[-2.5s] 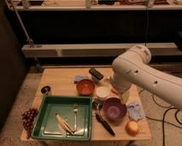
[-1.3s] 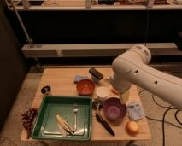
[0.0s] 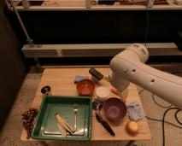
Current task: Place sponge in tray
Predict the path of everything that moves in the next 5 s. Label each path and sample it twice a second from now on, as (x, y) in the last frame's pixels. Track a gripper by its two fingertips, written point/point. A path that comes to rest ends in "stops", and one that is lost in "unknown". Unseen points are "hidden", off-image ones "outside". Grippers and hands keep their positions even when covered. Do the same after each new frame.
robot's right gripper: (121, 97)/(104, 79) (112, 79)/(95, 65) (96, 71)/(79, 62) (96, 71)/(78, 62) (94, 71)/(76, 65) (90, 70)/(72, 67) (90, 70)/(72, 67) (86, 70)/(69, 66) (85, 70)/(68, 66) (87, 74)/(71, 70) (88, 76)/(72, 72)

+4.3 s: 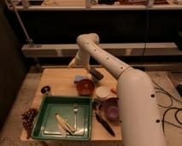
robot's right gripper: (86, 72)/(69, 68) (88, 75)/(71, 71) (87, 77)/(71, 74) (88, 77)/(72, 74) (88, 78)/(72, 75) (89, 79)/(73, 76) (89, 80)/(73, 76) stops

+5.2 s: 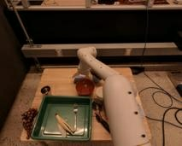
blue sponge: (80, 79) (80, 79) (80, 79) (80, 80) (80, 80) (80, 80) (80, 78) (77, 73) (70, 78) (68, 94) (65, 100)
robot's right gripper: (88, 80)/(73, 77) (88, 81)/(73, 77) (88, 82)/(73, 78) (83, 81)/(77, 80) (81, 80)/(80, 80) (81, 80)/(80, 80) (81, 79)/(80, 79) (79, 72)/(78, 71) (75, 75)/(74, 75) (75, 94)/(74, 94) (79, 107)/(77, 107)

